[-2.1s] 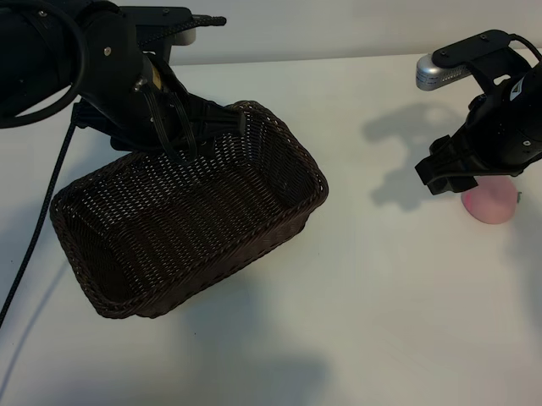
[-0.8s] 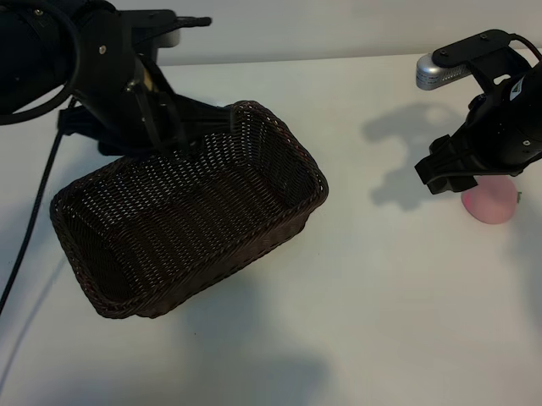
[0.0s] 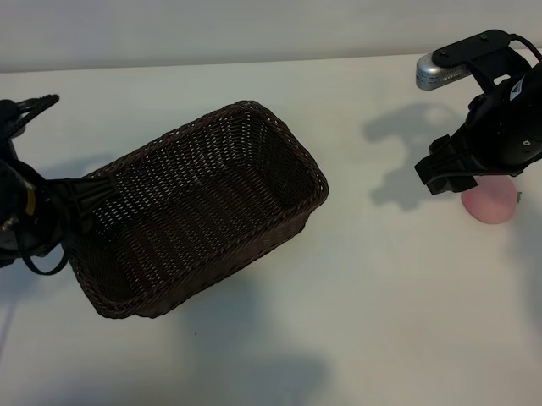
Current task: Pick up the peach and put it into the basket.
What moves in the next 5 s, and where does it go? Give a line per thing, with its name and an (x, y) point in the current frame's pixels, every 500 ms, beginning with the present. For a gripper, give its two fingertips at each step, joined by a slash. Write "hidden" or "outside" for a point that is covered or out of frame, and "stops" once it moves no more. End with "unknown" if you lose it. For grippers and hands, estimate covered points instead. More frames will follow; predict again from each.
dark brown wicker basket: (189, 210) (189, 210) (189, 210) (189, 210) (192, 209) (201, 205) (222, 206) (234, 194) (239, 172) (250, 143) (279, 134)
robot's left gripper: (32, 243)/(79, 225) (46, 258)/(90, 237) (45, 257)/(83, 233) (70, 260)/(106, 238) (95, 266)/(125, 246) (107, 257)/(119, 249) (130, 252)/(140, 245) (129, 238)/(139, 232) (133, 192)/(144, 187) (137, 140)/(148, 137) (189, 140)/(199, 137)

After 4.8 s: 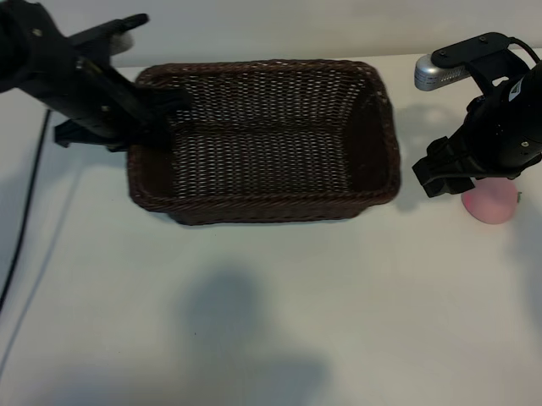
dark brown wicker basket: (264, 141) (293, 126) (298, 138) (297, 145) (300, 149) stops
robot's left gripper: (163, 145)/(173, 143) (195, 129)/(205, 126) (203, 145)/(213, 142) (206, 150)/(215, 148) (209, 153)/(218, 151) (203, 151)/(228, 144) (161, 120)/(201, 113) (5, 101)/(55, 99) outside outside outside

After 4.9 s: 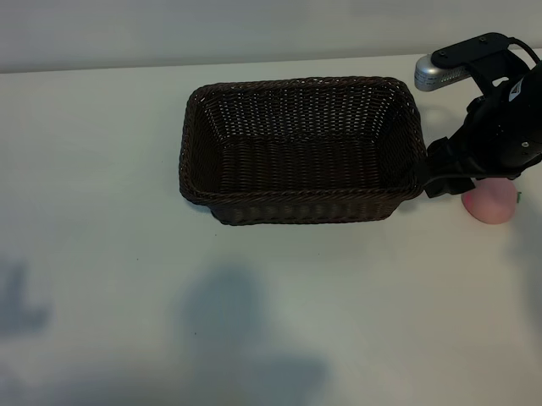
pink peach: (489, 198) (489, 198) (489, 198) (489, 198) (489, 198) (489, 198) (489, 198) (485, 199) (483, 165) (481, 132) (478, 98)
robot's right gripper: (417, 200)/(456, 183) (417, 200)/(456, 183) (417, 200)/(457, 183) (426, 180)/(467, 164) (459, 163)/(504, 148) (464, 174)/(507, 162) (468, 191)/(509, 181) (462, 205)/(498, 199) (479, 201)/(483, 200) (496, 138)/(500, 137) (457, 94)/(461, 93)

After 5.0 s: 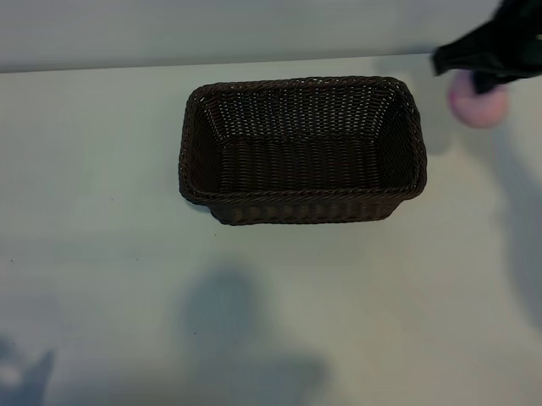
pink peach: (478, 98) (368, 126) (339, 142) (324, 145) (314, 161) (308, 155) stops
robot's right gripper: (457, 94)/(461, 93) (335, 115)/(339, 113) (318, 151)/(322, 149) (302, 154)/(306, 152) (288, 157)/(315, 141) (301, 161)/(330, 144) (406, 123)/(439, 112) (520, 104)/outside outside outside outside

